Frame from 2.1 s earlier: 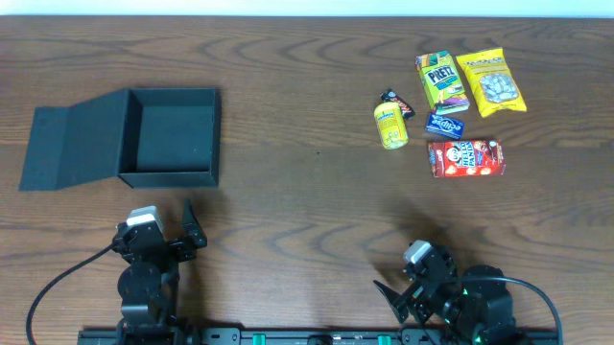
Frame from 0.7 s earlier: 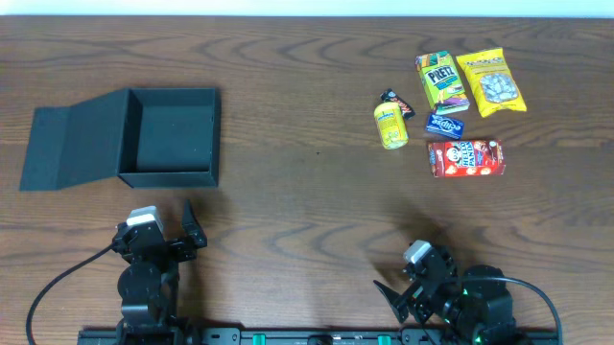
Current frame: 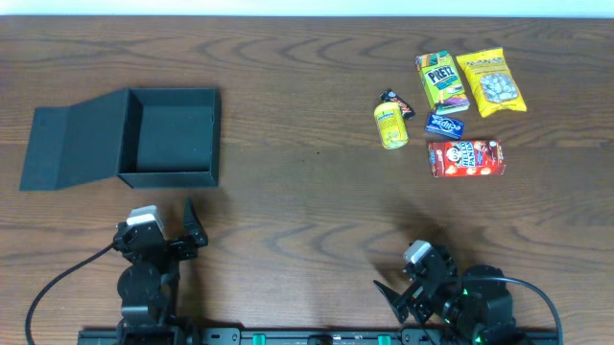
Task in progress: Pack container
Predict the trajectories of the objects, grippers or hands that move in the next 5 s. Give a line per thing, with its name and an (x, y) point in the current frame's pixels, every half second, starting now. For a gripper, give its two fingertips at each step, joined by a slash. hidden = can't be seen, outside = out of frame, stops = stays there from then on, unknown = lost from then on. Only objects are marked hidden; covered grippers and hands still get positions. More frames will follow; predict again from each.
dark box with hinged lid: (123, 139) (123, 139) (123, 139) (123, 139) (123, 139) (123, 139) (137, 131) (178, 122) (232, 120) (285, 118) (314, 117)
left gripper: (137, 208)/(188, 199) (130, 179)/(184, 172) (131, 139)/(184, 134) (155, 122)/(207, 119) (174, 135)/(221, 133) (194, 142)/(222, 142) (220, 147)/(230, 148) (242, 157)/(250, 161) (259, 170)/(263, 176) (277, 182)/(277, 192) (285, 175)/(291, 190)

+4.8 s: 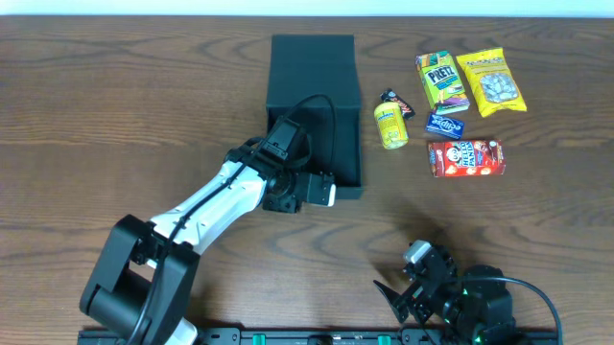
left gripper: (286, 189)/(284, 200) (284, 158)/(298, 177) (238, 186)/(267, 205) (200, 224)/(241, 237) (188, 240)/(233, 249) stops
right gripper: (374, 281)/(414, 245) (374, 281)/(414, 245) (374, 281)/(414, 245) (374, 281)/(414, 245) (377, 276)/(417, 242) (371, 257)/(412, 220) (374, 241)/(404, 222) (398, 202)/(433, 205) (453, 125)/(494, 128) (483, 70)/(528, 79) (470, 77)/(515, 83)

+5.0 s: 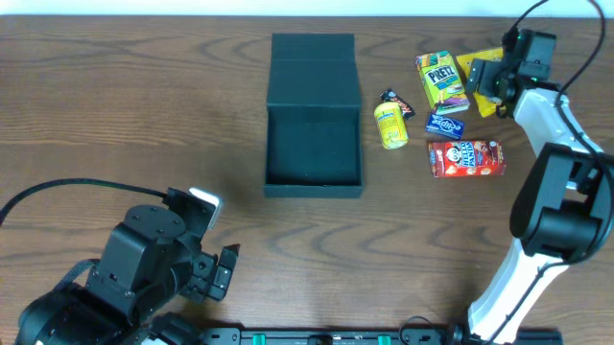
yellow candy bag: (491, 82) (492, 82) (493, 81) (482, 77) (413, 71) (361, 80) (332, 112) (304, 145) (295, 152) stops
right gripper: (470, 77)/(515, 83) (473, 86)/(507, 90) (476, 93)/(500, 95) (465, 90)/(489, 93) (396, 91)/(422, 91) (344, 103)/(369, 101) (317, 134)/(338, 127) (289, 164)/(307, 153) (282, 169)/(300, 157) (277, 154)/(307, 152) (274, 156)/(311, 157)

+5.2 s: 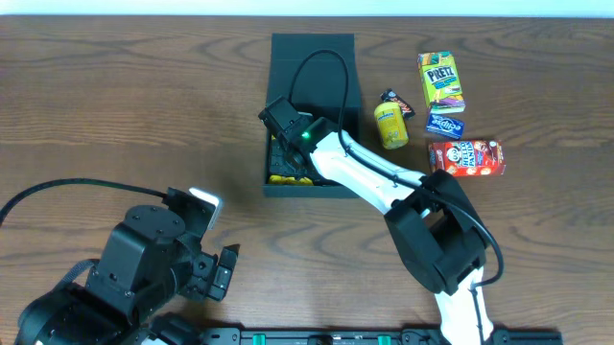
green Pretz box: (441, 82) (441, 82) (441, 82) (441, 82) (441, 82) (442, 82) (442, 81) (427, 45) (345, 86) (332, 125) (339, 155)
right gripper: (273, 159)/(313, 159) (319, 115)/(364, 114) (365, 71)/(415, 68) (424, 59)/(473, 60) (426, 81)/(468, 83) (423, 87)/(463, 88) (427, 87)/(461, 88) (411, 49)/(448, 48) (327, 83)/(366, 80) (305, 117)/(350, 118) (305, 139)/(357, 141)

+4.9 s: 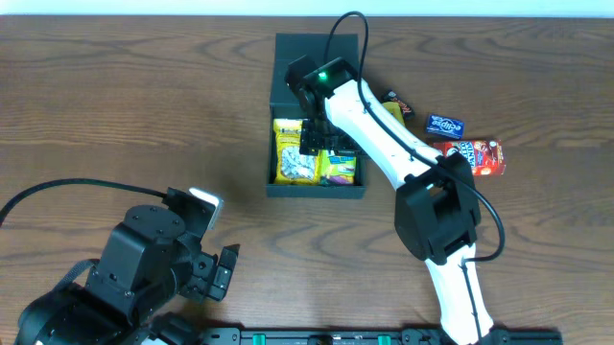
right gripper: (305, 139)/(357, 141) (309, 131)/(363, 133) (344, 96)/(398, 100) (438, 75)/(489, 82) (456, 101)/(493, 79) (481, 127)/(501, 92) (489, 160)/(492, 119) (480, 184)/(480, 145) (476, 181)/(478, 144) (474, 176)/(479, 143) (468, 170)/(474, 140)

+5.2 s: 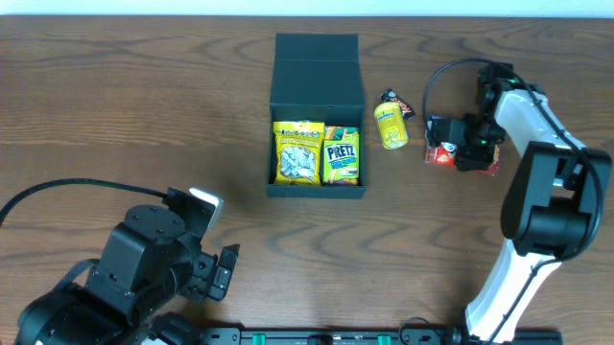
red Hello Panda box: (462, 153) (442, 151) (449, 158) (453, 163) (453, 162) (453, 161) (453, 161) (453, 161) (453, 160) (454, 158) (457, 155)
right gripper: (464, 168)/(470, 138) (445, 167)/(454, 137) (445, 130)/(461, 103) (435, 137)/(459, 103) (438, 148)/(461, 115) (440, 159)/(463, 127) (436, 165)/(459, 133) (432, 167)/(452, 136) (427, 163)/(446, 135) (430, 158)/(446, 132) (432, 153)/(448, 127)

